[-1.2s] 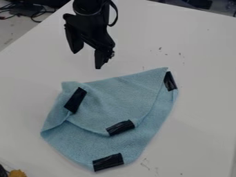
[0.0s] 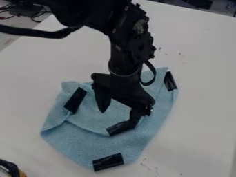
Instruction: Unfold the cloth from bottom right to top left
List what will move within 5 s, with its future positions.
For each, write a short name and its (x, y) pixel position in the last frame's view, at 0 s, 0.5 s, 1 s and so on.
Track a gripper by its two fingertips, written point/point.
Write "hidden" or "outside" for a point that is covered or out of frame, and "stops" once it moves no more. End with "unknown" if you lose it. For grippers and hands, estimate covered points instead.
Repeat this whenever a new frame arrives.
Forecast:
light blue cloth with black tape: (108, 116) (109, 116) (110, 116) (112, 115) (111, 115) (107, 116) (104, 119) stops
black robot gripper: (103, 112)/(132, 127) (106, 121)/(132, 133) (110, 122)/(130, 131) (114, 123)/(127, 128) (113, 123)/(127, 128) (104, 120)/(127, 131) (100, 123)/(119, 132) (103, 129)/(112, 134) (93, 126)/(113, 135) (87, 128)/(115, 140) (92, 133)/(115, 143)

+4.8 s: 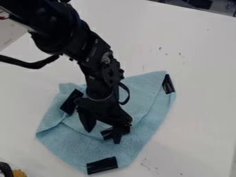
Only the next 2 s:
black robot gripper: (89, 132)/(117, 143) (95, 134)/(113, 141) (102, 136)/(110, 139) (104, 120)/(109, 122) (104, 103)/(108, 105)

